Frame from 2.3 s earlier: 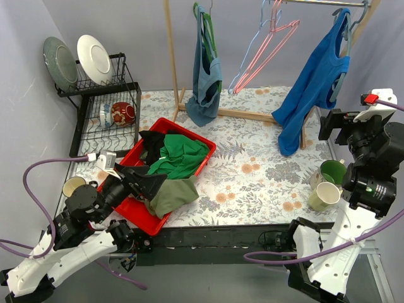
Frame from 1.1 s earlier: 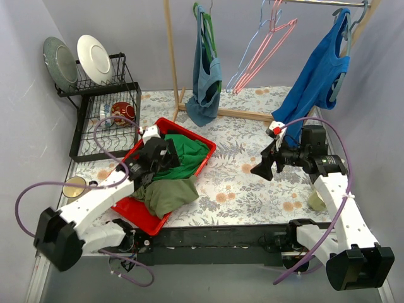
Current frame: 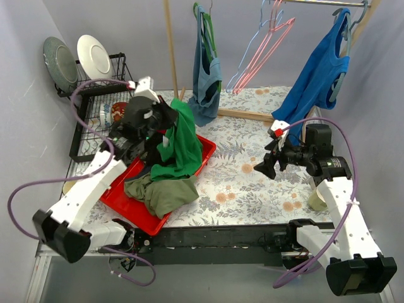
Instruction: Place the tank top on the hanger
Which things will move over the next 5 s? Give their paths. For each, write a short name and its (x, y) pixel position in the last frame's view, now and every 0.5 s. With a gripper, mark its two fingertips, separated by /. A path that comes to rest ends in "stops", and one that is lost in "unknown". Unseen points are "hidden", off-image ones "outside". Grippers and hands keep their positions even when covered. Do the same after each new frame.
green tank top: (181, 144) (186, 126) (243, 125) (244, 159) (236, 191) (236, 191) (236, 191) (236, 191) (232, 189) (222, 183) (221, 183)
robot's left gripper: (176, 112)/(177, 112) (187, 80)/(188, 80) (246, 77)/(247, 77) (229, 135)/(233, 135) (208, 145)/(227, 149) (243, 212)/(258, 220) (257, 217)/(267, 218) (252, 219)/(264, 219) (244, 202)/(246, 202) (199, 172)/(201, 171) (201, 171)/(202, 170)
robot's right gripper: (254, 167)/(265, 148) (255, 161)/(265, 139) (262, 149)/(277, 129) (272, 155)/(290, 138) (264, 181)/(275, 162) (271, 167)/(286, 157) (273, 164)/(288, 155) (272, 164)/(287, 155) (271, 164)/(286, 155) (259, 187)/(264, 172) (241, 189)/(248, 174)

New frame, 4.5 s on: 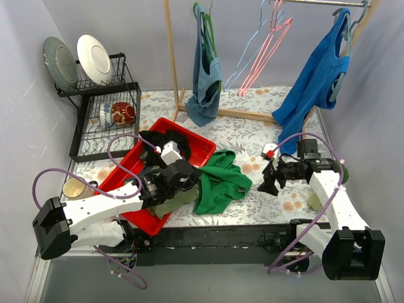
green tank top: (221, 183) (221, 183) (222, 179) (240, 145) (240, 165) (229, 196) (227, 203) stops
robot's left gripper: (199, 172)/(200, 171) (201, 171)/(202, 170) (200, 164)/(201, 164) (222, 138)/(223, 138) (226, 134)/(226, 135) (218, 179)/(220, 179) (213, 171)/(230, 176) (225, 99)/(246, 105) (240, 70)/(258, 72) (235, 64)/(253, 66) (233, 61)/(244, 62)
robot's right gripper: (257, 189)/(262, 173) (241, 189)/(247, 174) (254, 170)/(265, 157) (281, 106)/(281, 106) (303, 99)/(303, 99) (267, 161)/(267, 161) (260, 168)/(273, 154) (259, 167)/(270, 155) (256, 168)/(266, 155) stops

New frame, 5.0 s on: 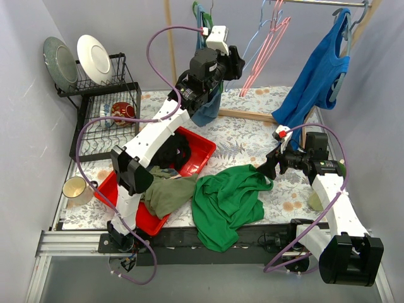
robot's left gripper: (233, 61)/(244, 62) (240, 66)/(243, 67) (244, 64)/(246, 65) (245, 64)/(246, 64) (244, 67)/(245, 67) (246, 67)/(248, 67) (247, 70)/(248, 70) (247, 69)/(249, 70) (249, 67)/(251, 67) (250, 62)/(251, 62) (246, 66)/(248, 66)

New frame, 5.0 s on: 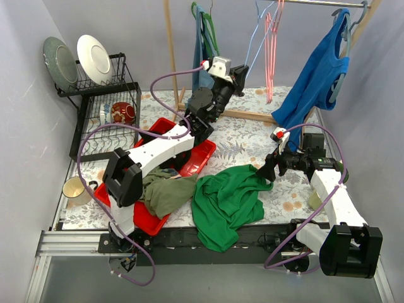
light blue wire hanger: (257, 39) (237, 39) (218, 74) (216, 139) (229, 175) (235, 179) (260, 163) (263, 164) (263, 167) (263, 169) (265, 174)
robot's left gripper: (246, 66)/(248, 66) (225, 70)/(227, 70) (199, 100)/(200, 101) (175, 156)/(176, 158) (197, 189)/(197, 190) (203, 188)/(203, 189) (193, 180)/(203, 186) (208, 211)/(222, 211) (214, 202)/(225, 199) (218, 192)/(219, 191) (199, 167)/(200, 167)
robot's right gripper: (256, 172)/(265, 160) (256, 172)/(265, 160) (254, 180)/(260, 166) (265, 157)/(271, 134) (252, 170)/(252, 145) (246, 174)/(245, 174) (280, 161)/(280, 161) (282, 161)/(282, 161) (278, 166)/(278, 166) (278, 168)/(278, 168) (281, 170)/(281, 170)

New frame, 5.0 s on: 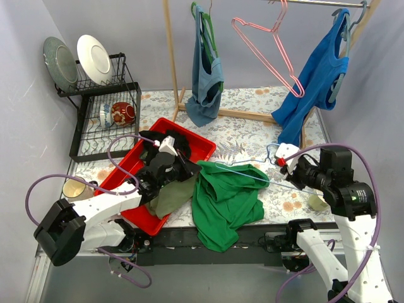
light blue wire hanger: (264, 173) (268, 182) (263, 181) (253, 178) (243, 173) (241, 174) (241, 177) (231, 175) (221, 171) (218, 163) (215, 162)
robot's left gripper: (200, 167)/(201, 167) (201, 167)/(202, 166) (208, 169)/(209, 169) (216, 165)/(217, 165) (213, 166)/(214, 166) (188, 148)/(204, 158) (222, 173)/(233, 189) (225, 179)/(226, 180) (210, 177)/(211, 178) (210, 171)/(211, 172) (207, 169)/(208, 169)
robot's right gripper: (281, 170)/(281, 170) (281, 180)/(281, 180) (271, 181)/(271, 181) (261, 182)/(261, 182) (251, 172)/(251, 172) (250, 172)/(250, 172) (250, 176)/(250, 176) (248, 175)/(248, 173) (257, 161)/(266, 142) (246, 193)/(251, 176) (248, 179)/(249, 175)

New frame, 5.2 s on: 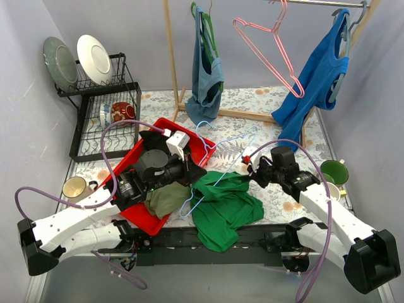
green tank top: (224, 207) (229, 200) (231, 197) (232, 196) (233, 194) (229, 197) (231, 181) (230, 139) (234, 116) (236, 104) (234, 98)
light blue wire hanger: (215, 162) (215, 165) (220, 171) (222, 172) (220, 168) (220, 159) (225, 131) (229, 87) (238, 68) (241, 54) (235, 48)
robot's left gripper: (205, 170)/(207, 171) (204, 178)/(205, 179) (208, 184)/(209, 185) (211, 182)/(212, 183) (206, 174)/(208, 174) (212, 168)/(214, 169) (224, 137)/(225, 137) (231, 89)/(233, 89) (242, 65)/(244, 65) (246, 51)/(248, 50) (242, 45)/(243, 44)
robot's right gripper: (249, 175)/(249, 175) (275, 141)/(275, 141) (275, 137)/(275, 137) (276, 136)/(276, 136) (271, 146)/(271, 146) (268, 169)/(279, 151) (265, 159)/(277, 140) (269, 154)/(288, 141) (270, 155)/(289, 142) stops

